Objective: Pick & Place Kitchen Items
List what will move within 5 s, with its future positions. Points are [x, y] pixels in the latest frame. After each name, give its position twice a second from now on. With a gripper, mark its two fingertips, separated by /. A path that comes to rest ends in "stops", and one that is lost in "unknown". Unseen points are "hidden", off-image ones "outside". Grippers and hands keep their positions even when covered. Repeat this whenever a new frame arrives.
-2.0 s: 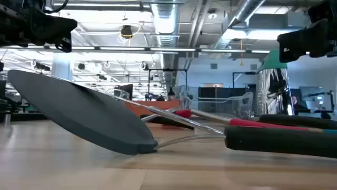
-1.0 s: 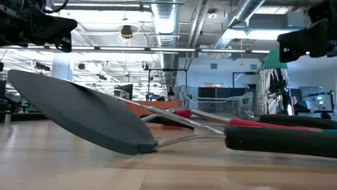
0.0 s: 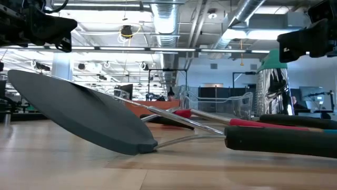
robot's left gripper: [76, 25]/[76, 25] [76, 25]/[76, 25] [76, 25]/[76, 25] [76, 25]/[76, 25] [76, 25]/[76, 25] [76, 25]/[76, 25] [77, 20]/[76, 20] [85, 15]/[85, 15] [110, 19]/[110, 19] [114, 19]/[114, 19] [111, 12]/[111, 12]
robot's right gripper: [278, 39]/[278, 39] [278, 39]/[278, 39] [278, 39]/[278, 39] [278, 39]/[278, 39] [278, 39]/[278, 39] [278, 39]/[278, 39] [278, 38]/[278, 38] [276, 25]/[276, 25] [270, 24]/[270, 24] [261, 23]/[261, 23] [236, 11]/[236, 11]

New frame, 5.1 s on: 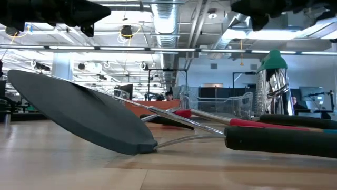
silver table knife: [138, 105] [138, 105] [138, 105] [138, 105] [138, 105] [138, 105] [138, 105] [139, 104] [148, 81] [170, 24] [179, 3]
robot's left gripper: [110, 12]/[110, 12] [109, 9]/[109, 9] [108, 8]/[108, 8] [108, 8]/[108, 8] [108, 8]/[108, 8] [108, 8]/[108, 8] [109, 11]/[109, 11] [109, 11]/[109, 11] [109, 11]/[109, 11] [108, 10]/[108, 10] [103, 4]/[103, 4]
robot's right gripper: [231, 5]/[231, 5] outside outside [180, 24]/[180, 24] [184, 73]/[180, 79] [181, 86]/[177, 92] [183, 138]/[180, 134] [177, 137]/[177, 135] [173, 120]/[173, 120] [174, 27]/[175, 28] [181, 12]/[182, 13]

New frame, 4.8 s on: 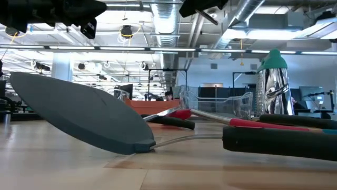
silver table knife: [180, 1] [178, 5] [163, 33] [161, 38] [160, 42] [161, 41] [162, 41] [162, 41] [159, 43] [149, 47] [140, 52]
robot's left gripper: [106, 7]/[106, 7] [104, 7]/[104, 7] [115, 27]/[114, 27] [132, 30]/[132, 30] [139, 36]/[139, 35] [141, 31]/[143, 25] [153, 36]/[157, 31] [154, 35]/[156, 32] [156, 32]/[156, 32] [152, 39]/[152, 39] [144, 47]/[144, 47]
robot's right gripper: [182, 12]/[183, 13] [177, 19]/[178, 19] [163, 43]/[164, 43] [164, 45]/[165, 45] [164, 54]/[165, 53] [163, 49]/[164, 48] [163, 50]/[164, 49] [163, 50]/[164, 49] [164, 50]/[165, 49] [167, 51]/[173, 46] [183, 46]/[188, 37]

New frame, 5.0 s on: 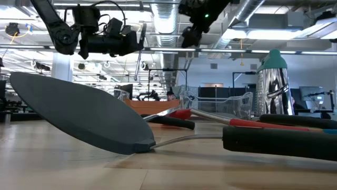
silver table knife: [140, 52] [148, 58] [149, 81] [154, 91] [158, 98] [161, 106] hidden hidden hidden hidden hidden
robot's left gripper: [144, 47]/[144, 47] [151, 54]/[151, 54] [152, 81]/[152, 81] [158, 90]/[158, 90] [158, 97]/[158, 97] [157, 96]/[159, 96] [161, 80]/[162, 80] [158, 42]/[158, 42] [132, 31]/[132, 31] [127, 29]/[127, 29] [127, 25]/[127, 25]
robot's right gripper: [183, 46]/[188, 37] [211, 32]/[212, 32] [221, 23]/[221, 23] [220, 23]/[220, 23] [220, 23]/[220, 23] [220, 23]/[220, 23] [217, 21]/[217, 21] [217, 22]/[217, 22] [217, 22]/[217, 22] [207, 16]/[207, 16] [195, 11]/[195, 11]

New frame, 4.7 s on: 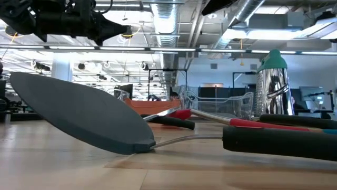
robot's right gripper: [202, 14]/[202, 14] [197, 20]/[197, 20] [191, 45]/[191, 45] [175, 62]/[175, 62] [176, 46]/[176, 46] [181, 52]/[181, 52] [220, 58]/[220, 58] [249, 61]/[249, 61] [248, 78]/[248, 78] [261, 99]/[264, 101] [262, 105]/[274, 110]

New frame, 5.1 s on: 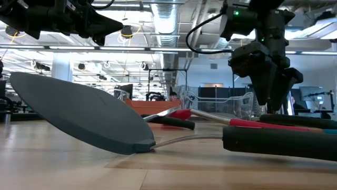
black-handled spatula: [270, 119] [270, 119] [270, 119] [270, 119] [270, 119] [270, 119] [270, 119] [266, 106] [246, 73] [218, 43] [196, 33]
robot's left gripper: [122, 26]/[122, 25] [122, 26]/[122, 26] [122, 26]/[122, 26] [122, 26]/[122, 26] [122, 26]/[122, 26] [122, 26]/[122, 26] [122, 26]/[122, 26] [122, 26]/[122, 26] [122, 26]/[122, 26] [131, 16]/[131, 16] [149, 37]/[149, 37]
robot's right gripper: [262, 105]/[274, 110] [257, 106]/[269, 110] [256, 106]/[267, 110] [253, 106]/[265, 110] [253, 106]/[265, 110] [255, 111]/[265, 112] [268, 133]/[277, 131] [266, 122]/[270, 122] [240, 77]/[245, 77] [218, 57]/[222, 56] [189, 44]/[192, 44]

